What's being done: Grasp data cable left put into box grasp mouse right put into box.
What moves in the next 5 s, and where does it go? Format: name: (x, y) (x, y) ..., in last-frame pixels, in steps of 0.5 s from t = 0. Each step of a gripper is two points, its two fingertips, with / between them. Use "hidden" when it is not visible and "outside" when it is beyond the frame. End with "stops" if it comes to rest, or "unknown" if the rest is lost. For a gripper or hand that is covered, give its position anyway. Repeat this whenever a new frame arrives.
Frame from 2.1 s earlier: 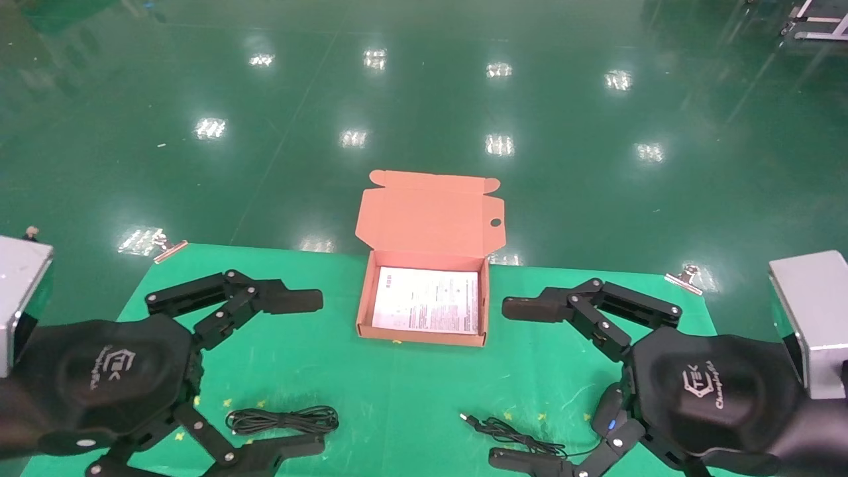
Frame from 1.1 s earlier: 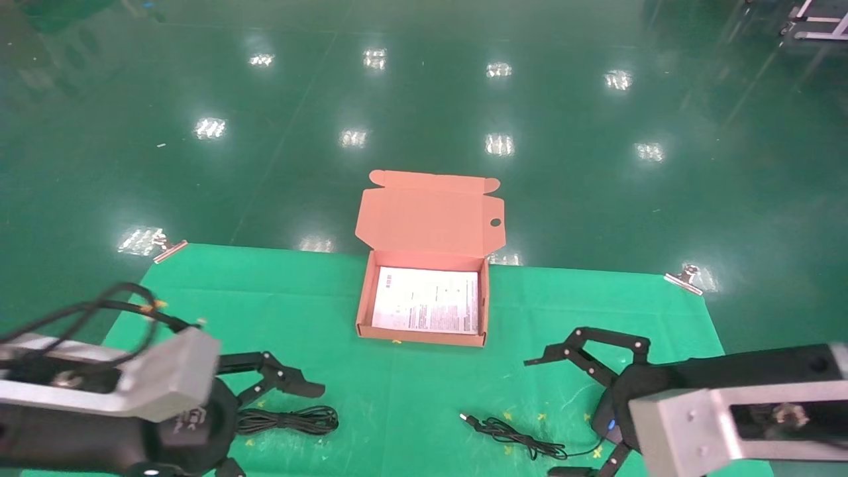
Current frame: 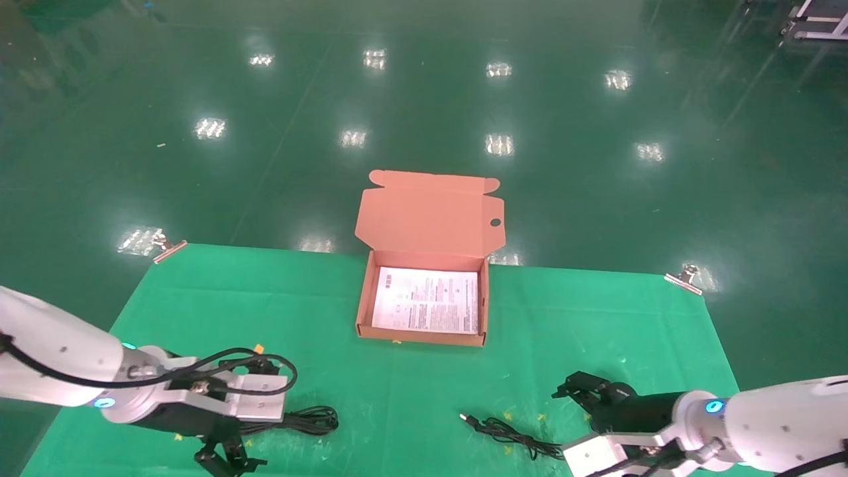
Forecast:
coiled black data cable: (282, 420) (282, 420) (282, 420) (282, 420) (282, 420) (284, 423) (268, 419) (291, 295) (313, 171) (307, 151) (265, 175)
black wired mouse: (613, 412) (613, 412) (613, 412) (613, 412) (613, 412) (613, 412) (619, 403) (539, 312) (460, 222) (439, 193) (424, 238)
robot's left gripper: (258, 466)/(272, 405) (273, 460)/(279, 404) (280, 457)/(279, 406) (279, 452)/(276, 404) (281, 448)/(279, 409) (283, 438)/(282, 420) (267, 421)/(267, 414) (256, 325)/(256, 318) (299, 191)/(298, 185) (307, 151)/(306, 144) (261, 183)/(260, 177)
robot's right gripper: (585, 471)/(557, 416) outside/(550, 426) outside/(538, 427) outside/(532, 425) (539, 474)/(531, 431) (535, 463)/(531, 443) (554, 426)/(554, 419) (548, 272)/(549, 267) (445, 139)/(448, 134) (408, 102)/(410, 97) (397, 150)/(399, 145)

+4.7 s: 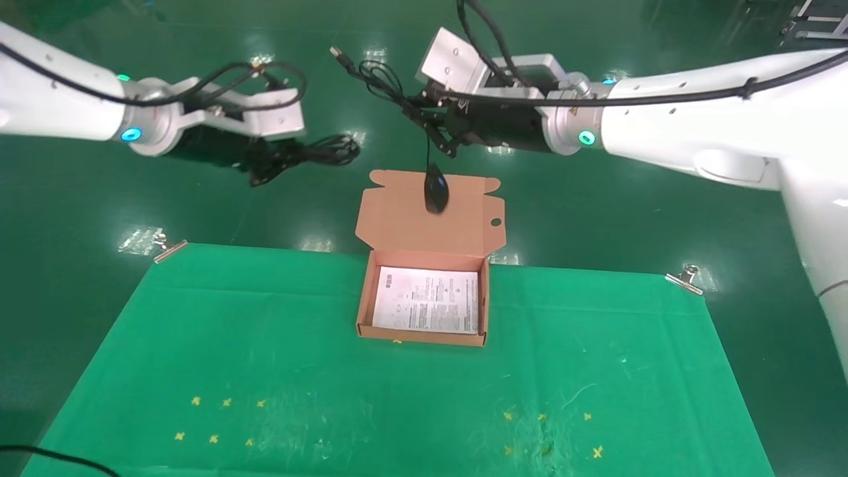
coiled black data cable: (301, 154) (247, 180) (220, 187) (222, 188) (233, 190) (297, 205) (379, 237) (417, 260) (432, 282) (427, 307) (427, 307)
black wired mouse: (436, 188) (415, 250) (393, 280) (386, 302) (401, 308) (410, 312) (409, 313) (409, 313) (407, 313) (396, 315) (396, 315)
robot's left gripper: (294, 164)/(293, 157) (236, 190)/(235, 183) (213, 197)/(211, 191) (212, 198)/(211, 192) (222, 200)/(221, 194) (298, 214)/(297, 208) (381, 241)/(381, 236) (416, 270)/(416, 264) (424, 278)/(424, 271) (414, 216)/(411, 197) (406, 181)/(391, 140)
robot's right gripper: (405, 115)/(407, 110) (388, 175)/(390, 170) (371, 222)/(373, 218) (409, 254)/(411, 251) (424, 266)/(427, 262) (459, 263)/(467, 250) (538, 227)/(560, 196) (596, 212)/(628, 169) (604, 211)/(638, 165) (602, 184)/(637, 133) (578, 201)/(609, 149)

